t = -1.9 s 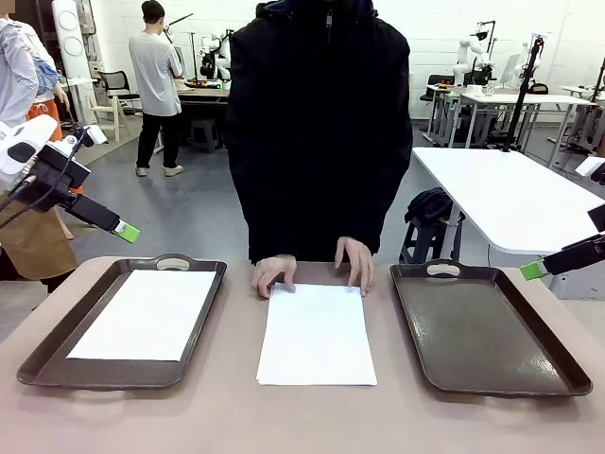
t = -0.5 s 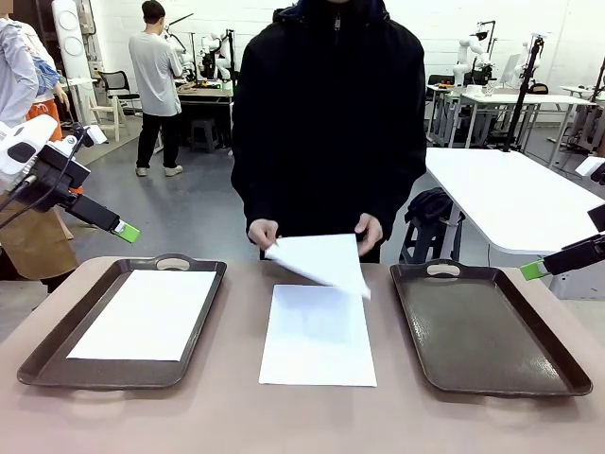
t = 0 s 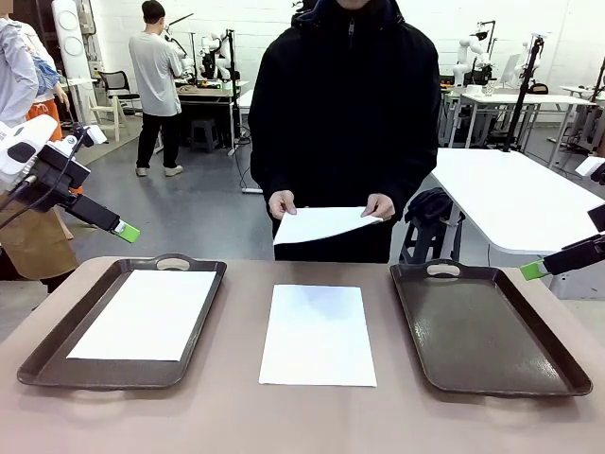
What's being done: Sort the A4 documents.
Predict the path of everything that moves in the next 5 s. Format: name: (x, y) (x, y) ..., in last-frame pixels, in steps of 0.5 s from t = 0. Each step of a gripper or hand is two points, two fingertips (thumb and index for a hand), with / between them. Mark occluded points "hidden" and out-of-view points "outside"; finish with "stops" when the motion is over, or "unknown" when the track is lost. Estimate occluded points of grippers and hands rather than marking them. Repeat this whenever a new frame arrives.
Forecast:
white A4 sheet: (321, 224) (328, 234) (319, 235) (327, 235) (318, 242) (304, 255) (299, 260) stops
hand on the left: (293, 212)/(283, 217) (293, 217)/(283, 220) (286, 216)/(276, 219) (290, 218)/(280, 221) (285, 223)/(274, 224) (277, 229)/(265, 229) (271, 232)/(259, 232) (266, 233)/(253, 236) (263, 235)/(250, 237) stops
hand on the right: (363, 215)/(371, 219) (360, 218)/(369, 221) (352, 219)/(360, 223) (361, 216)/(366, 225) (412, 240)/(431, 254) (459, 263)/(493, 279) (455, 259)/(489, 273) (449, 256)/(481, 268) (445, 256)/(475, 267) (440, 257)/(471, 270) (439, 257)/(471, 270)
robot's right gripper: (547, 266)/(523, 274) (547, 266)/(523, 274) (547, 266)/(523, 274) (547, 266)/(523, 274) (547, 266)/(523, 274) (547, 266)/(523, 274) (547, 266)/(523, 274) (507, 281)/(487, 279) (424, 275)/(414, 253) (376, 281)/(366, 254) (343, 279)/(335, 248)

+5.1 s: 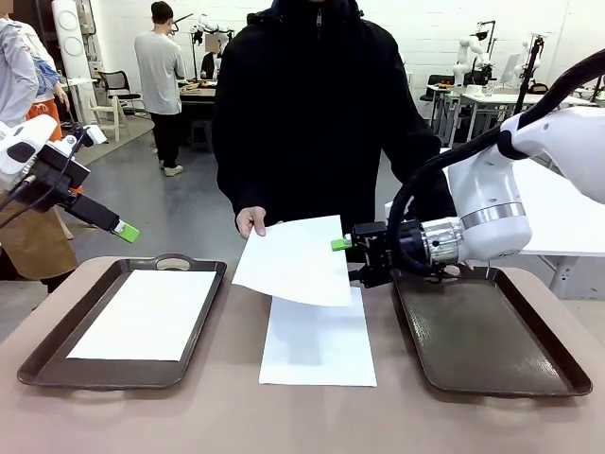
white A4 sheet: (298, 260) (300, 259) (298, 261) (296, 262) (295, 262) (293, 259) (296, 271) (320, 276) (310, 278) (316, 277) (338, 283)
hand on the left: (262, 235)/(249, 237) (263, 234)/(249, 237) (261, 235)/(248, 238) (260, 235)/(247, 238) (260, 235)/(247, 237) (260, 234)/(247, 236) (254, 244)/(253, 252) outside outside outside outside
robot's right gripper: (338, 279)/(331, 248) (328, 270)/(324, 236) (324, 276)/(320, 244) (319, 271)/(317, 250) (316, 263)/(315, 258) (316, 261)/(315, 261) (315, 261)/(315, 261) (316, 261)/(316, 260) (316, 261)/(316, 260) (316, 261)/(316, 260) (351, 263)/(351, 263)

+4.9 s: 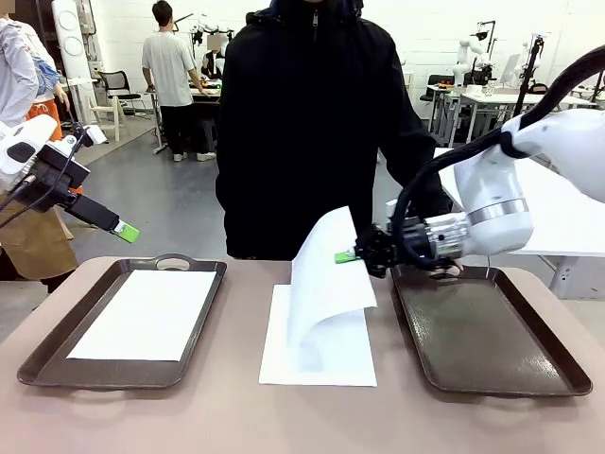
white A4 sheet: (326, 280) (384, 293) (429, 303) (453, 307) (466, 318) (467, 321) stops
hand on the right: (434, 258)/(462, 271) (435, 256)/(463, 268) (434, 254)/(463, 266) (434, 255)/(464, 266) (435, 254)/(466, 264) (434, 253)/(465, 265) (433, 255)/(463, 266) (432, 254)/(463, 268) (392, 249)/(407, 258) (368, 249)/(373, 255) (366, 253)/(371, 259)
robot's right gripper: (336, 261)/(336, 260) (405, 281)/(405, 280) (442, 287)/(442, 286) (472, 301)/(472, 300) (489, 319)/(489, 318) (492, 322)/(488, 319) (498, 313)/(481, 303) (518, 313)/(487, 300) (530, 308)/(495, 297) stops

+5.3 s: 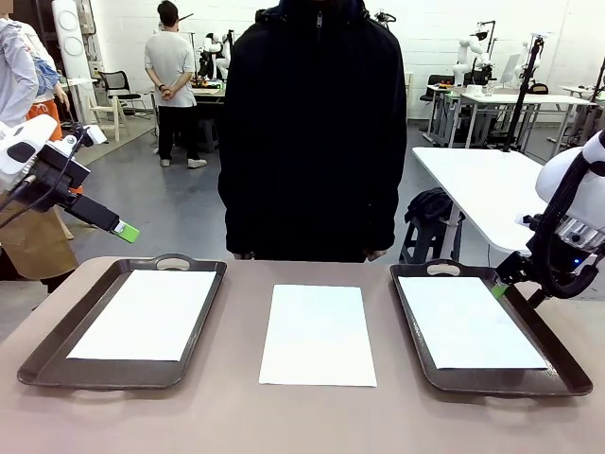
white A4 sheet: (318, 336) (318, 336) (318, 336) (318, 336) (318, 336) (318, 336) (318, 336) (318, 336) (318, 336) (317, 333) (315, 323)
hand on the left: (251, 257)/(243, 261) (252, 258)/(243, 262) (252, 258)/(244, 262) (253, 258)/(244, 262) (253, 258)/(245, 262) (254, 258)/(246, 262) (259, 252)/(252, 257) (278, 251)/(267, 261) (297, 287)/(268, 297) (298, 288)/(272, 293) (289, 279)/(270, 282)
hand on the right: (365, 253)/(370, 259) (365, 253)/(370, 259) (365, 253)/(371, 259) (366, 253)/(371, 260) (367, 254)/(372, 261) (368, 255)/(373, 262) (370, 255)/(375, 262) (362, 245)/(366, 255) (347, 235)/(349, 243) (351, 237)/(351, 245) (352, 236)/(350, 246)
robot's right gripper: (530, 308)/(495, 296) (530, 308)/(495, 296) (519, 257)/(494, 254) (514, 223)/(511, 232) (513, 209)/(509, 223) (510, 217)/(506, 229) stops

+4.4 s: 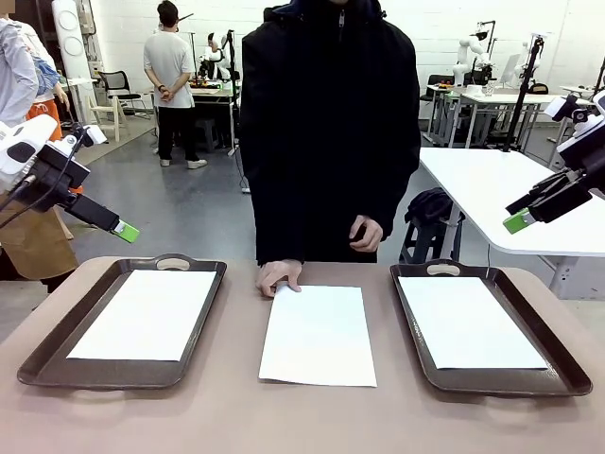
white A4 sheet: (318, 335) (315, 325) (313, 316) (311, 306) (315, 269) (320, 232) (319, 222) (315, 230) (308, 238) (305, 242) (298, 243)
hand on the left: (300, 290)/(272, 295) (291, 281)/(270, 284) (283, 271)/(268, 273) (274, 261)/(266, 262) (280, 240)/(276, 243) (285, 218)/(286, 225) (284, 212)/(282, 218) (278, 214)/(269, 218) (278, 218)/(267, 219) (278, 222)/(266, 222) (271, 222)/(258, 223)
hand on the right: (351, 237)/(351, 245) (352, 236)/(350, 246) (353, 235)/(350, 247) (354, 234)/(350, 248) (354, 225)/(354, 236) (354, 216)/(359, 223) (351, 213)/(359, 218) (346, 212)/(354, 218) (403, 233)/(425, 249) (449, 255)/(481, 273) (457, 261)/(491, 276)

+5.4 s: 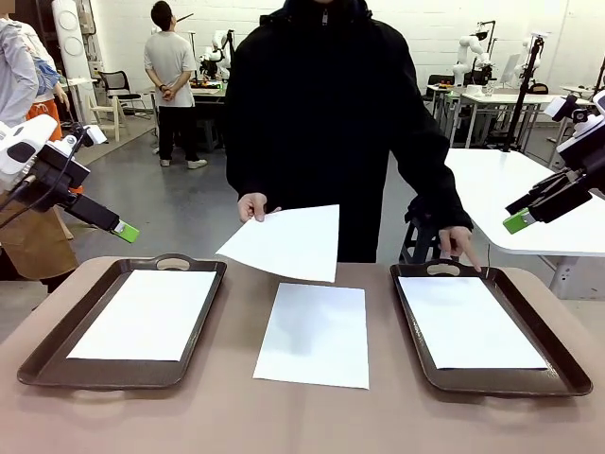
hand on the right: (446, 256)/(479, 270) (439, 255)/(470, 270) (439, 254)/(470, 269) (437, 254)/(468, 268) (436, 254)/(467, 268) (436, 254)/(466, 268) (436, 255)/(466, 270) stops
robot's right gripper: (510, 215)/(506, 228) (510, 215)/(506, 228) (474, 222)/(473, 221) (398, 233)/(396, 212) (358, 243)/(355, 213) (336, 249)/(331, 217) (328, 251)/(322, 218) (322, 248)/(318, 222) (318, 241)/(316, 229) (317, 238)/(317, 238) (317, 239)/(317, 238)

